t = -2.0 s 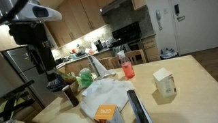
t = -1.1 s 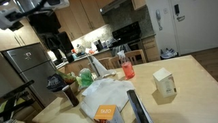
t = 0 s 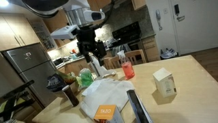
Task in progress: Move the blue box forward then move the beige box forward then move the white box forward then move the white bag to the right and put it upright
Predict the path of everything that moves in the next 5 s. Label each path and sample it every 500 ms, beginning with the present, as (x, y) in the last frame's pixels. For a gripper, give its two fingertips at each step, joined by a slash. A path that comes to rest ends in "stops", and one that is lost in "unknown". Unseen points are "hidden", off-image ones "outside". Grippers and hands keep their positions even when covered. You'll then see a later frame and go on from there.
gripper: (103, 65)/(90, 62) (106, 68)/(93, 65) (119, 64)/(105, 62) (132, 63)/(119, 62) (130, 64)/(118, 59) (129, 68)/(118, 62) (131, 76)/(120, 69) (135, 93)/(125, 84) (136, 97)/(126, 87) (138, 93)/(128, 83) (141, 86)/(130, 78)

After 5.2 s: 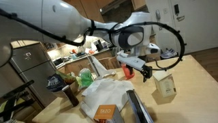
blue box: (140, 111) (140, 111) (140, 111) (140, 111) (140, 111) (141, 112) (142, 112) (144, 110) (140, 103) (132, 83) (134, 82)
gripper: (144, 82)/(132, 75) (143, 62)/(129, 63) (131, 69)/(114, 73) (131, 85)/(108, 94) (140, 101)/(115, 111) (148, 107)/(126, 113) (148, 104)/(133, 108) (142, 100)/(138, 101) (139, 88)/(138, 89) (132, 67)/(132, 67) (132, 67)/(132, 67)

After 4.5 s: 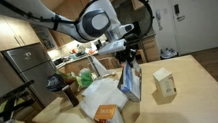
blue box: (131, 81) (134, 82) (139, 80) (143, 74) (139, 70) (138, 69) (140, 70) (141, 71) (142, 71) (143, 72) (143, 73)
gripper: (132, 67)/(132, 67) (133, 67)/(132, 67) (139, 66)/(138, 66) (142, 62)/(142, 62) (140, 56)/(140, 57) (137, 57)/(136, 57) (138, 62)/(138, 62) (140, 61)/(136, 61) (143, 61)/(133, 63) (142, 56)/(133, 59) (138, 60)/(136, 60)

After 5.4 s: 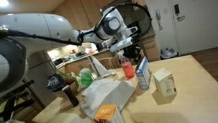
gripper: (138, 62)/(138, 62) (138, 62)/(137, 62) (138, 62)/(138, 62) (137, 66)/(137, 66) (137, 56)/(137, 56) (136, 56)/(135, 56) (136, 56)/(135, 56) (137, 58)/(137, 58) (139, 66)/(138, 66) (140, 64)/(140, 64) (138, 61)/(138, 61)

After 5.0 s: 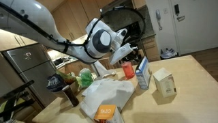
blue box: (143, 73) (143, 73) (143, 73) (144, 73) (144, 73) (144, 73) (144, 73) (144, 72) (145, 70) (145, 68) (146, 68)
gripper: (138, 61)/(138, 61) (137, 63)/(137, 63) (137, 64)/(137, 64) (135, 73)/(135, 73) (138, 77)/(138, 77) (140, 78)/(140, 78) (140, 77)/(139, 77) (140, 73)/(140, 73) (142, 71)/(142, 71) (144, 66)/(143, 66) (146, 65)/(146, 65)

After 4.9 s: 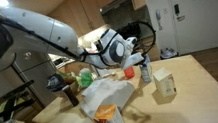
gripper: (145, 65)/(145, 65) (148, 65)/(148, 65) (146, 68)/(146, 68) (144, 80)/(143, 80) (146, 82)/(146, 82) (149, 79)/(143, 81) (156, 73)/(143, 80) (159, 68)/(147, 77) (162, 78)/(150, 84) (162, 88)/(158, 90) (165, 94)/(165, 94)

